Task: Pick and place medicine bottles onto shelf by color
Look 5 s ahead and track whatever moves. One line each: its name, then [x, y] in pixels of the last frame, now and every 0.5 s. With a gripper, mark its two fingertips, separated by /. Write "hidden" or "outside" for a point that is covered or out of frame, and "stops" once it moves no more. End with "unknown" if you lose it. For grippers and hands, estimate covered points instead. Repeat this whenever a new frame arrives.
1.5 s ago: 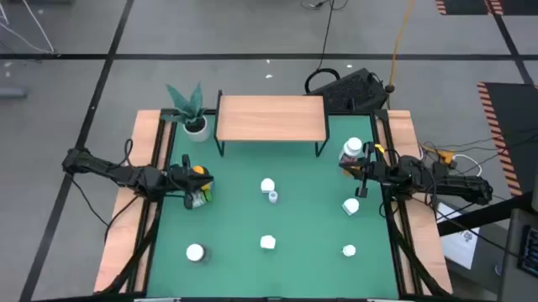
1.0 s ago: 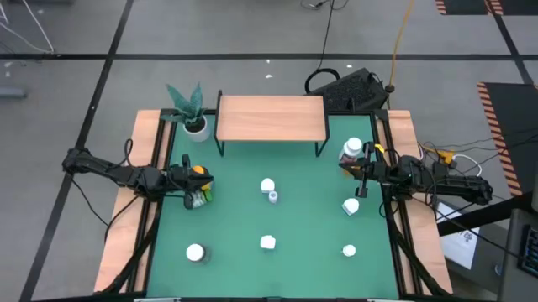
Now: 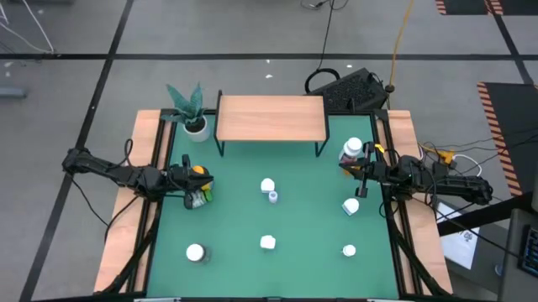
robot's left gripper: [214, 178]/[214, 180] [214, 178]/[214, 180] [214, 178]/[214, 180] [214, 178]/[214, 180] [214, 178]/[214, 180] [212, 169]/[212, 171] [200, 153]/[200, 154] [199, 145]/[202, 151] [203, 137]/[211, 146] [211, 148]/[217, 155] [208, 144]/[215, 151]
robot's right gripper: [337, 167]/[337, 167] [337, 167]/[337, 167] [337, 167]/[337, 167] [337, 167]/[337, 167] [338, 166]/[338, 166] [345, 160]/[345, 160] [352, 140]/[354, 137] [347, 143]/[353, 136] [346, 138]/[356, 127] [346, 140]/[358, 128] [350, 147]/[363, 133]

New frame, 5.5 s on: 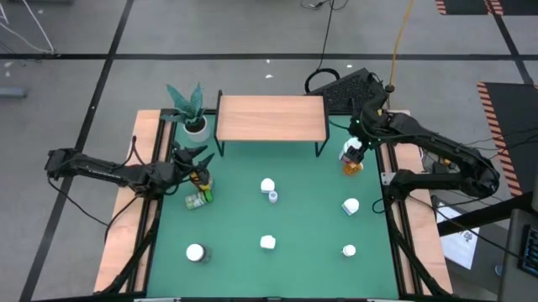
white bottle with purple label: [351, 151] [351, 151] [353, 140] [344, 111] [323, 94] [316, 98] stops
robot's right gripper: [350, 152]/[363, 138] [349, 151]/[356, 141] [351, 143]/[358, 133] [347, 106]/[355, 95] [318, 99]/[324, 88] [314, 100]/[321, 88] [312, 100]/[319, 85] [312, 100]/[320, 85] [315, 92]/[324, 76] [310, 125]/[317, 108] [330, 174]/[338, 159]

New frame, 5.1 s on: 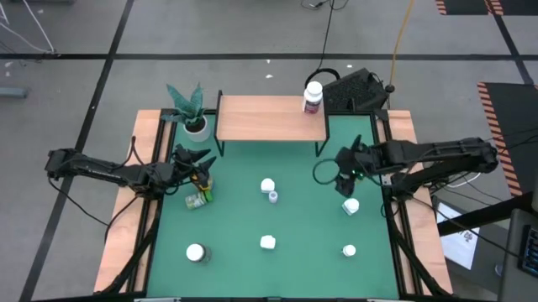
square white bottle with blue label: [351, 206] [351, 206] hidden hidden hidden [307, 129] [312, 116] stops
robot's right gripper: [336, 181]/[345, 167] [346, 199]/[358, 189] [343, 208]/[354, 198] [349, 208]/[357, 200] [332, 191]/[336, 183] [308, 125]/[309, 115] [315, 119]/[315, 110] [315, 120]/[315, 109] [319, 112]/[320, 100] [330, 125]/[335, 113] [313, 181]/[316, 170]

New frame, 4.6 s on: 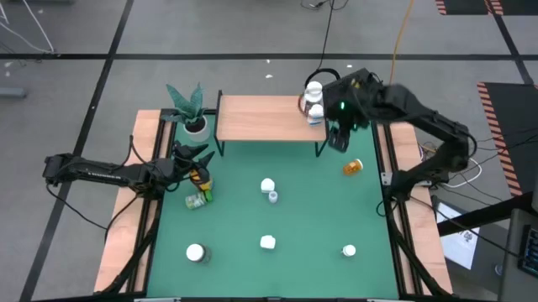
amber bottle with yellow cap: [201, 178] [201, 178] [201, 178] [201, 178] [201, 178] [201, 178] [203, 180] [226, 188] [262, 198] [293, 200] [293, 200]
green-capped bottle: [198, 200] [198, 200] [198, 200] [198, 200] [198, 200] [198, 200] [198, 202] [187, 213] [173, 226] [173, 230] [184, 231]
small pale blue-white bottle: [273, 197] [273, 197] [273, 197] [273, 197] [273, 197] [273, 197] [273, 197] [273, 197] [273, 197] hidden [309, 166]
robot's left gripper: [209, 146]/[215, 152] [213, 153]/[218, 160] [211, 158]/[215, 168] [200, 159]/[205, 168] [197, 160]/[207, 174] [197, 164]/[207, 178] [206, 167]/[212, 177] [225, 167]/[228, 179] [262, 179]/[261, 192] [263, 172]/[263, 180] [272, 176]/[273, 194]
robot's right gripper: [329, 134]/[334, 123] [306, 192]/[306, 180] [300, 206]/[298, 194] [297, 208]/[294, 197] [297, 209]/[294, 197] [297, 209]/[294, 197] [297, 208]/[294, 197] [290, 204]/[286, 191] [277, 200]/[273, 180] [292, 192]/[294, 172] [311, 206]/[311, 186]

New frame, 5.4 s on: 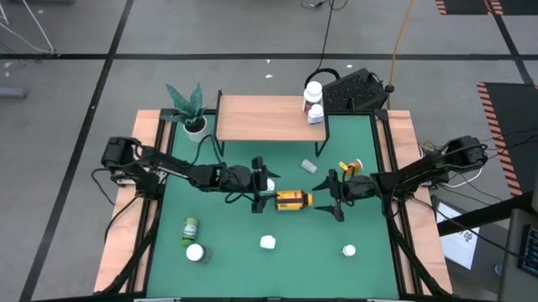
amber bottle with yellow cap: [293, 200] [293, 200] [293, 199] [298, 195] [305, 193] [319, 195] [330, 195] [329, 192] [324, 176] [318, 160] [316, 146]
robot's left gripper: [280, 178]/[280, 195] [280, 182]/[279, 198] [280, 182]/[278, 199] [280, 179]/[280, 197] [283, 179]/[282, 200] [280, 179]/[279, 199] [279, 179]/[278, 199] [277, 170]/[279, 190] [276, 165]/[279, 185] stops
robot's right gripper: [313, 207]/[311, 191] [308, 207]/[307, 190] [306, 204]/[305, 193] [309, 202]/[309, 191] [312, 193]/[313, 182] [311, 181]/[312, 172] [325, 184]/[326, 173] [330, 201]/[330, 185] [329, 198]/[329, 187] [323, 169]/[323, 156] [298, 140]/[298, 128]

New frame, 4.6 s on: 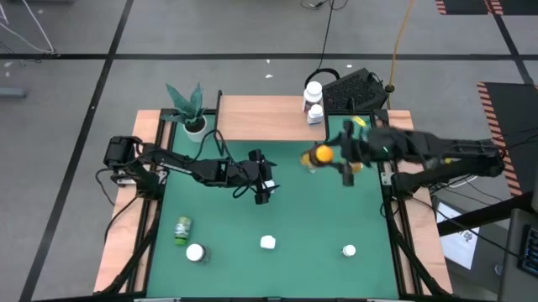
amber bottle with yellow cap: [317, 157] [316, 144] [315, 130] [315, 127] stops
robot's left gripper: [277, 165]/[280, 184] [275, 166]/[277, 185] [274, 166]/[276, 186] [274, 166]/[276, 186] [274, 166]/[276, 186] [274, 166]/[276, 186] [274, 165]/[276, 185] [275, 165]/[277, 184] [274, 162]/[278, 181] [263, 159]/[268, 178] [243, 150]/[251, 168]
robot's right gripper: [317, 160]/[318, 146] [299, 139]/[299, 127] [310, 128]/[311, 117] [311, 122]/[312, 111] [311, 120]/[312, 109] [310, 121]/[312, 105] [318, 121]/[319, 104] [317, 150]/[317, 132] [312, 177]/[311, 159] [308, 188]/[308, 172] [310, 195]/[310, 179]

